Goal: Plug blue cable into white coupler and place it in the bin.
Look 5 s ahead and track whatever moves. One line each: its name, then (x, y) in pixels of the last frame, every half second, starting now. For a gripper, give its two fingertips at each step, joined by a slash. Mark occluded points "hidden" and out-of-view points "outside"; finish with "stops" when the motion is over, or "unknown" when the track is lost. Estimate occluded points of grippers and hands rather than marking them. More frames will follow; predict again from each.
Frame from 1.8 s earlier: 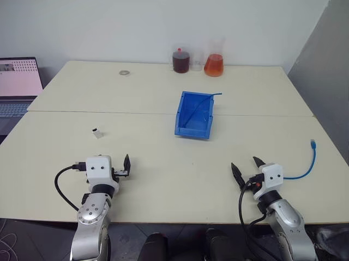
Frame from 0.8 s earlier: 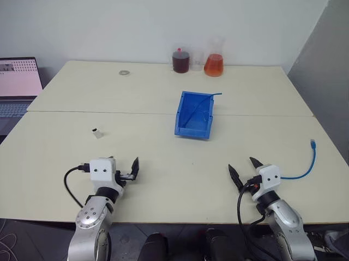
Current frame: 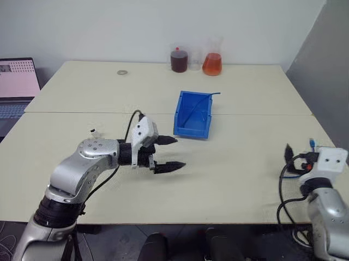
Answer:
blue ethernet cable: (308, 170) (308, 170) (308, 170) (311, 157) (225, 162) (198, 166) (197, 169) (198, 171) (198, 171) (198, 171) (201, 173)
left gripper: (178, 141)/(186, 164) (186, 150)/(189, 175) (188, 148)/(191, 173) (179, 153)/(182, 177) (135, 162)/(143, 183) (134, 162)/(143, 182) (141, 162)/(149, 183) (149, 162)/(155, 184) (155, 167)/(159, 181) (159, 173)/(160, 177) (160, 179)/(162, 184)
right gripper: (287, 144)/(316, 146) (303, 152)/(322, 151) (308, 156)/(316, 154) (300, 143)/(302, 141) (204, 158)/(206, 156) (179, 165)/(180, 162) (186, 171)/(185, 152) (186, 177)/(187, 151) (185, 176)/(188, 151) (188, 180)/(192, 154) (195, 189)/(198, 162)

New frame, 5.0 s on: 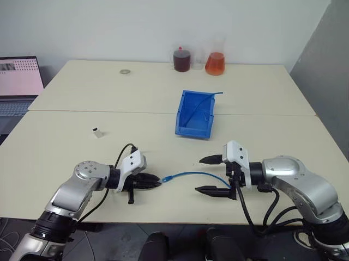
blue ethernet cable: (201, 173) (216, 144) (226, 147) (231, 147) (231, 147) (228, 146) (229, 144) (233, 143) (232, 143) stops
left gripper: (160, 179)/(162, 184) (172, 155)/(174, 159) (175, 160)/(176, 164) (176, 162)/(177, 166) (175, 163)/(177, 167) (176, 164)/(178, 169) (173, 157)/(177, 171) (133, 141)/(151, 150) (101, 140)/(123, 141) (87, 140)/(107, 136) (90, 136)/(106, 132)
right gripper: (195, 189)/(198, 162) (193, 192)/(198, 167) (184, 177)/(191, 156) (178, 169)/(184, 151) (179, 164)/(182, 157) (181, 164)/(182, 158) (183, 161)/(183, 157) (188, 158)/(189, 154) stops

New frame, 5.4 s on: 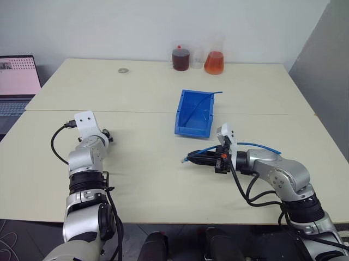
blue ethernet cable: (230, 144) (231, 143) (244, 149) (234, 149) (218, 146) (204, 144) (203, 142) (199, 141) (194, 141) (198, 142) (228, 112)
white coupler: hidden hidden (165, 170) (165, 171) (166, 173) (166, 175) (167, 175) (166, 175) (165, 176) (167, 175) (182, 136)
left gripper: (93, 134)/(105, 130) (96, 136)/(103, 134) (152, 163)/(157, 167) (165, 170)/(169, 177) (165, 172)/(169, 180) (166, 173)/(169, 182) (166, 173)/(169, 182) (166, 173)/(169, 182) (164, 174)/(168, 182) (165, 172)/(168, 186) (156, 154)/(163, 173)
right gripper: (187, 158)/(188, 154) (187, 156)/(188, 152) (197, 166)/(197, 162) (189, 170)/(189, 165) (177, 171)/(177, 166) (167, 171)/(168, 166) (167, 171)/(168, 166) (166, 171)/(167, 166) (163, 172)/(164, 167) (166, 172)/(167, 167) (184, 132)/(185, 128)

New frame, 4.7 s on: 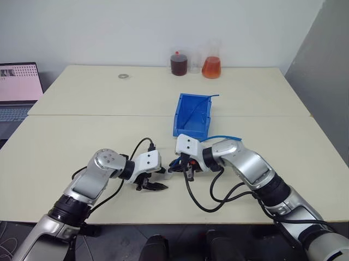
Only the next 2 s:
blue ethernet cable: (201, 141) (245, 93) (226, 87) (210, 96) (208, 102)
white coupler: (168, 175) (191, 110) (191, 108) (194, 121) (196, 122)
left gripper: (166, 171)/(168, 188) (148, 143)/(159, 163) (157, 134)/(168, 154) (160, 135)/(171, 154) (149, 133)/(164, 150)
right gripper: (168, 170)/(169, 165) (195, 107)/(196, 103) (195, 102)/(198, 97) (208, 111)/(218, 100) (224, 135)/(233, 120)

